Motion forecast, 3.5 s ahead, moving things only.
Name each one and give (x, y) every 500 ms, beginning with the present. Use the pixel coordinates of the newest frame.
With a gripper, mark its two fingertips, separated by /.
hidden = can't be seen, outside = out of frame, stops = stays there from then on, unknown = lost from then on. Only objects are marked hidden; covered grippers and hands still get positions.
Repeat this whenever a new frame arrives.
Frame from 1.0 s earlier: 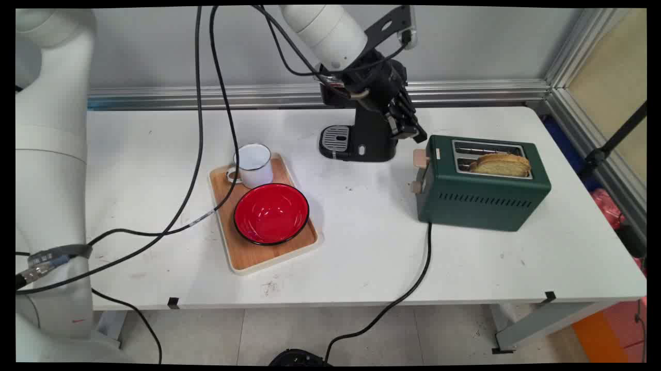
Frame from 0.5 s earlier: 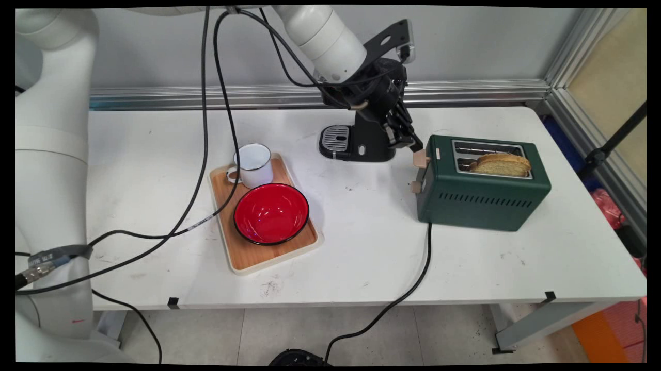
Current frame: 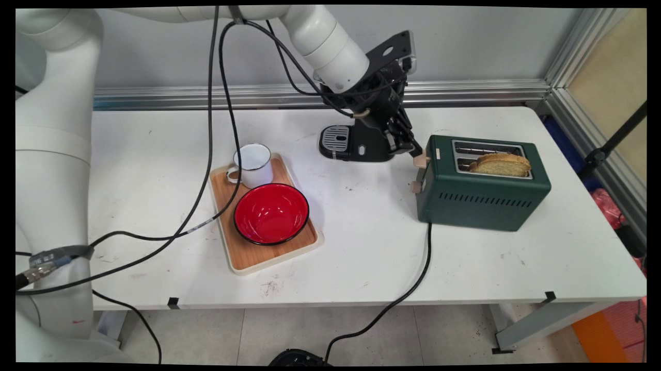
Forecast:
beige toaster lever: (420, 162) (420, 164) (419, 166) (418, 170) (417, 173) stops
black robot gripper: (415, 157)/(420, 154) (416, 160)/(421, 157) (417, 163)/(422, 160) (416, 166)/(421, 163) (412, 170)/(417, 167) stops

